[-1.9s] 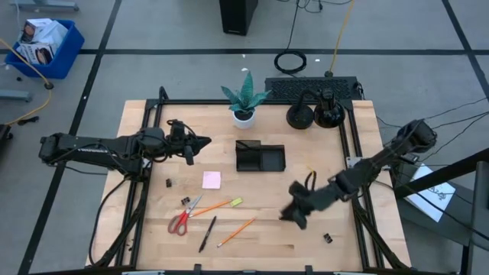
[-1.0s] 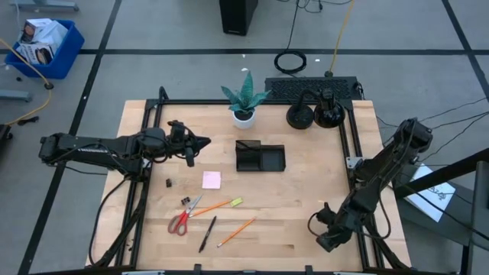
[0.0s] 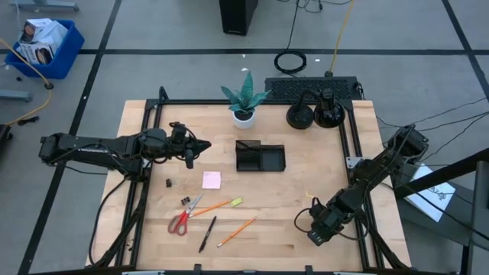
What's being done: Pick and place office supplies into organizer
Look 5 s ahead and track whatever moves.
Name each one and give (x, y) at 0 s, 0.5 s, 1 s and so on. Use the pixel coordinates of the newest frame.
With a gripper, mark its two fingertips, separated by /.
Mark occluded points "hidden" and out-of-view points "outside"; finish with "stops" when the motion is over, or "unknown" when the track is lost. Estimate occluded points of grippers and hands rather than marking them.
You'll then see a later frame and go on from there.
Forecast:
robot's right gripper: (324, 243)/(329, 239) (322, 240)/(327, 237) (323, 244)/(324, 242) (321, 249)/(326, 245) (329, 253)/(334, 248) (332, 251)/(336, 247) (331, 251)/(335, 247) (335, 251)/(336, 250) (326, 245)/(326, 245) (309, 234)/(309, 234) (280, 202)/(280, 202)

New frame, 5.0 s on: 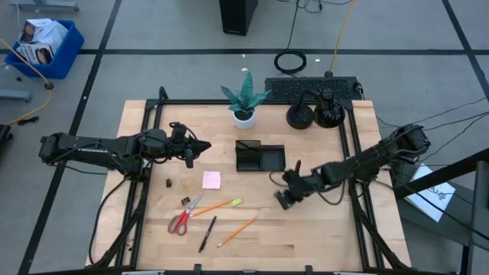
black binder clip: hidden (258, 166) (251, 165) (246, 165) hidden hidden hidden hidden (248, 163) stops
robot's left gripper: (211, 143)/(212, 144) (211, 143)/(212, 144) (211, 143)/(212, 144) (211, 143)/(212, 144) (211, 143)/(212, 144) (211, 143)/(212, 144) (211, 143)/(212, 144) (211, 149)/(212, 150) (193, 162)/(197, 164) (197, 162)/(202, 160) (177, 166)/(184, 165)
robot's right gripper: (280, 202)/(280, 202) (260, 170)/(260, 170) (248, 172)/(248, 172) (249, 173)/(249, 173) (246, 170)/(246, 170) (244, 165)/(245, 165) (237, 164)/(239, 164) (233, 179)/(234, 178) (262, 209)/(263, 208) (284, 213)/(285, 210) (286, 214)/(287, 212)

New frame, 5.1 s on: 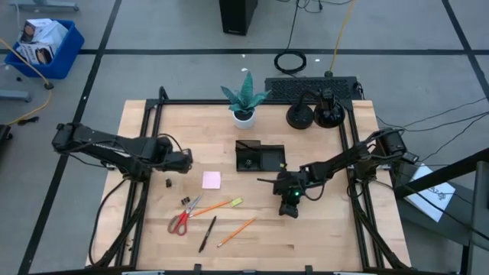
robot's left gripper: (173, 163)/(179, 161) (184, 167)/(190, 165) (173, 176)/(180, 176) (164, 178)/(171, 177) (164, 179)/(171, 178) (165, 182)/(172, 181) (166, 182)/(172, 182) (169, 181)/(169, 181) (175, 179)/(175, 179) (200, 172)/(200, 172) (230, 160)/(230, 160)
robot's right gripper: (287, 214)/(287, 211) (280, 212)/(280, 210) (274, 213)/(274, 211) stops

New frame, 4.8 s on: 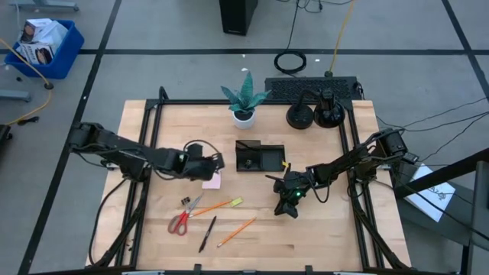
robot's left gripper: (218, 163)/(218, 163) (238, 165)/(238, 165) (241, 162)/(242, 161) (240, 161)/(243, 160) (239, 180)/(242, 180) (207, 188)/(210, 190) (184, 192)/(187, 195) (174, 195)/(177, 198) (188, 201)/(190, 205) (182, 198)/(184, 202) (181, 202)/(183, 205)
robot's right gripper: (274, 215)/(274, 213) (275, 215)/(275, 213) (275, 215)/(275, 213) (275, 215)/(275, 213) (276, 215)/(276, 213) (276, 215)/(276, 213) (269, 204)/(270, 202) (265, 197)/(266, 196) stops

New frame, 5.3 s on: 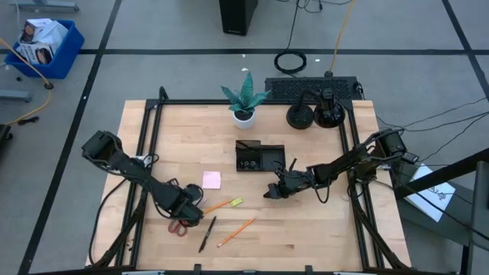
robot's left gripper: (183, 201)/(185, 205) (193, 200)/(195, 204) (191, 202)/(193, 206) (189, 201)/(191, 204) (189, 201)/(191, 205) (187, 203)/(189, 207) (189, 202)/(191, 205) (190, 202)/(191, 204) (191, 202)/(191, 202) (193, 199)/(193, 199) (207, 183)/(207, 183)

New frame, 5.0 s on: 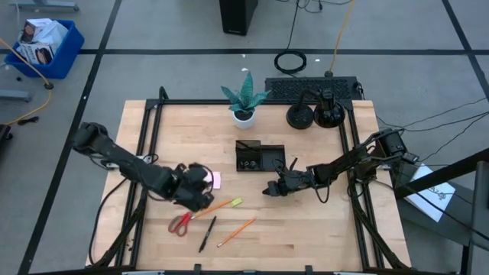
black binder clip: hidden (228, 168) (228, 149) (227, 148) (240, 163) (246, 165) stops
robot's left gripper: (207, 183)/(207, 183) (224, 166)/(224, 166) (223, 146)/(223, 146) (224, 145)/(224, 145) (240, 162)/(240, 162) (243, 160)/(243, 160) (246, 157)/(246, 157) (246, 156)/(246, 157) (245, 155)/(247, 157) (245, 156)/(250, 159) (236, 161)/(240, 166)
robot's right gripper: (262, 193)/(264, 193) (262, 193)/(264, 192) (262, 193)/(264, 192) (263, 193)/(264, 193) (263, 194)/(265, 193) (263, 196)/(265, 194) (265, 200)/(266, 198) (264, 199)/(266, 198) (264, 199)/(266, 198) (262, 203)/(264, 202) (255, 204)/(254, 202)

